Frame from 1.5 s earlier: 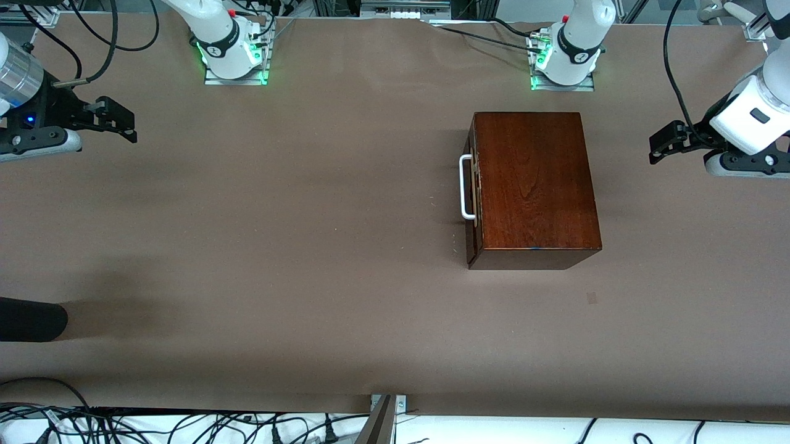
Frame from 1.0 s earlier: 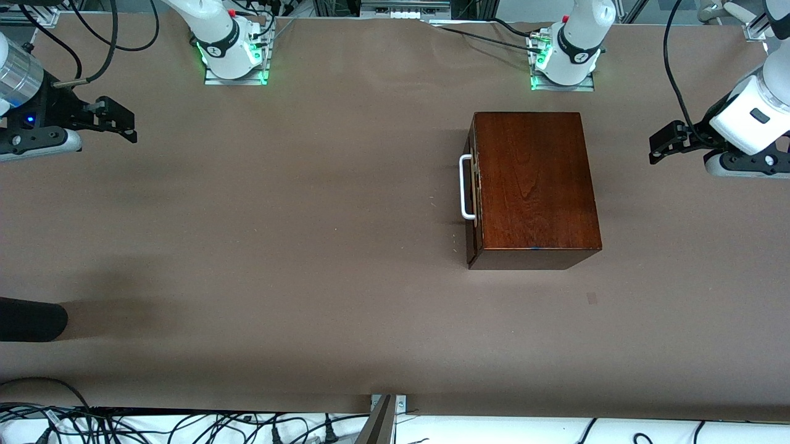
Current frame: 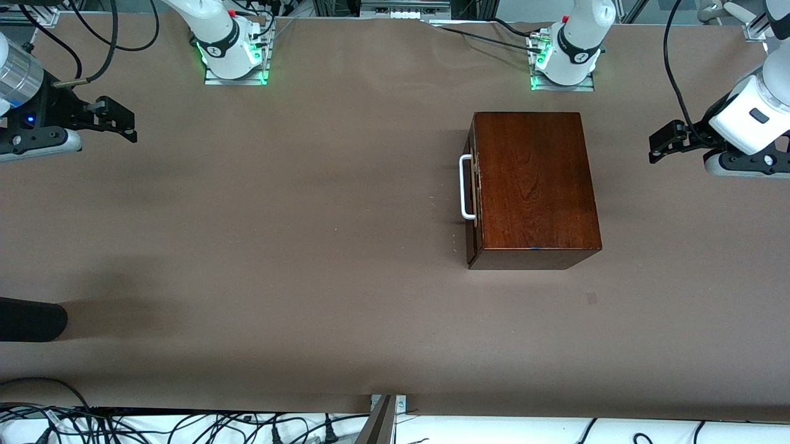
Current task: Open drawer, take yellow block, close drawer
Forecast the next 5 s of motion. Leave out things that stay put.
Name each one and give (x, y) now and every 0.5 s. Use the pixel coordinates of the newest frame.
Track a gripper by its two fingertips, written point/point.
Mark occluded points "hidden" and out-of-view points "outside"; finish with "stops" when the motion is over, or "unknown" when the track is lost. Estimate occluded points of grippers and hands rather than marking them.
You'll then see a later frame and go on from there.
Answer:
robot's left gripper: (652, 157)/(703, 160) (651, 154)/(701, 157) (605, 135)/(653, 142) (513, 135)/(556, 146) (454, 155)/(494, 159) (438, 170)/(474, 171) (436, 178)/(471, 180) (435, 177)/(470, 177) (433, 170)/(466, 171) (431, 172)/(464, 172) (415, 173)/(449, 173)

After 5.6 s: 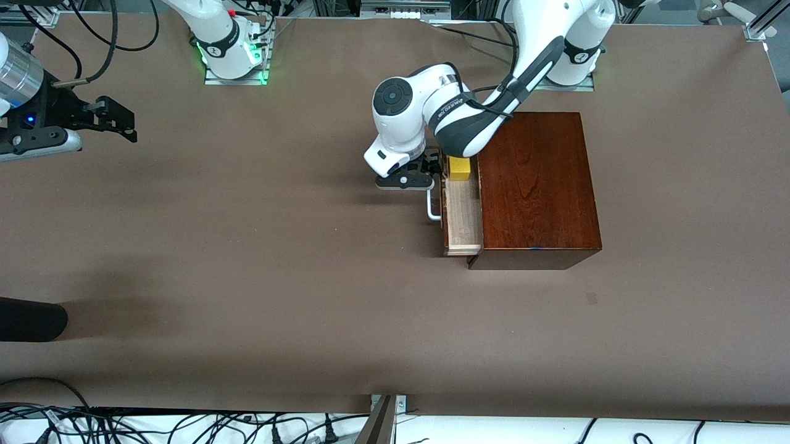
robot's left gripper: (396, 174)/(430, 175) (387, 173)/(421, 174) (385, 166)/(421, 166) (455, 162)/(498, 153) (564, 177)/(614, 178) (635, 176)/(687, 184) (669, 177)/(721, 181) (665, 167)/(717, 171) stops
robot's right gripper: (82, 146)/(133, 138) (84, 146)/(135, 138) (92, 146)/(144, 136) (149, 156)/(196, 137) (310, 163)/(339, 131) (442, 150)/(451, 118) (450, 158)/(451, 129) (451, 170)/(450, 141) (450, 174)/(449, 144) (448, 179)/(447, 154) (450, 176)/(449, 159)

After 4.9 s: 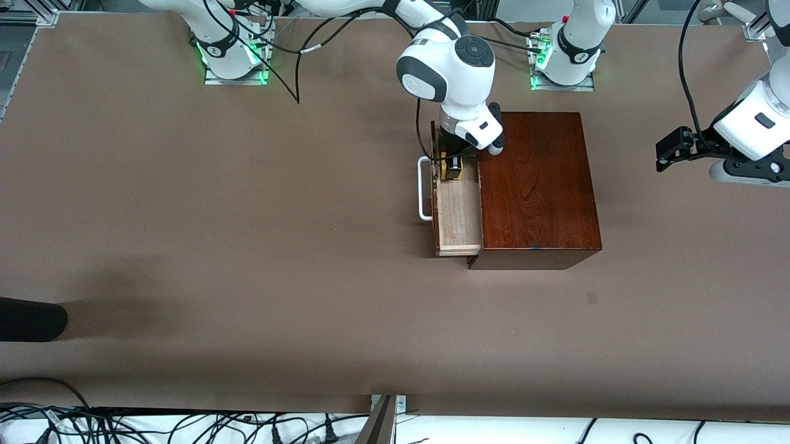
wooden drawer with white handle: (485, 189) (485, 189) (485, 189) (485, 189) (485, 189) (485, 189) (485, 189) (485, 189) (485, 189) (515, 189) (525, 189)
yellow block: (451, 166) (425, 156) (354, 166) (281, 191) (208, 215) (207, 221) (217, 221) (223, 219) stops
robot's left gripper: (660, 166)/(713, 171) (659, 166)/(712, 171) (658, 166)/(711, 171) (599, 148)/(649, 160) (476, 136)/(511, 162) (399, 132)/(420, 164) (394, 157)/(406, 190) (408, 172)/(409, 205) (423, 174)/(417, 206) (450, 174)/(446, 208) (463, 173)/(460, 208)
robot's right gripper: (449, 178)/(448, 161) (435, 160)/(437, 141) (324, 186)/(341, 164) (186, 213)/(212, 194) (171, 221)/(196, 210) (193, 222)/(215, 215) (208, 225)/(227, 219) (213, 220)/(232, 216) (215, 219)/(233, 216) (200, 226)/(232, 219) (159, 218)/(199, 210)

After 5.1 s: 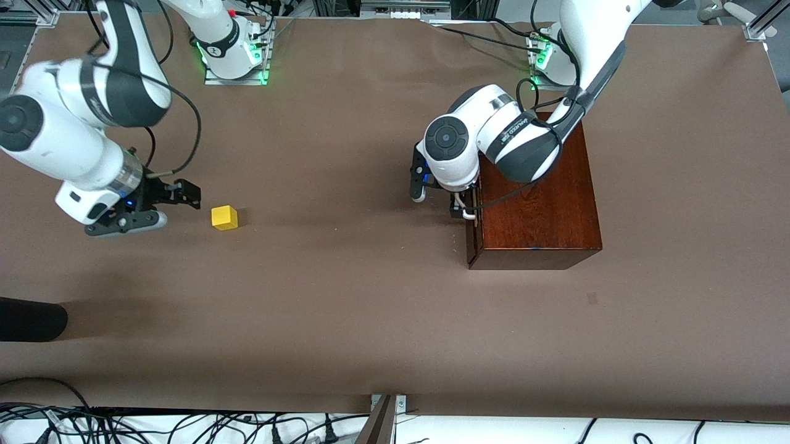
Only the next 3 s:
robot's left gripper: (464, 174)/(461, 208) (467, 173)/(471, 212) (538, 171)/(554, 213) (612, 167)/(648, 203) (634, 160)/(688, 168) (654, 165)/(704, 164) (656, 171)/(706, 168)
robot's right gripper: (156, 212)/(196, 206) (123, 174)/(168, 169) (113, 159)/(160, 153) (108, 159)/(156, 154) (106, 161)/(155, 155) stops

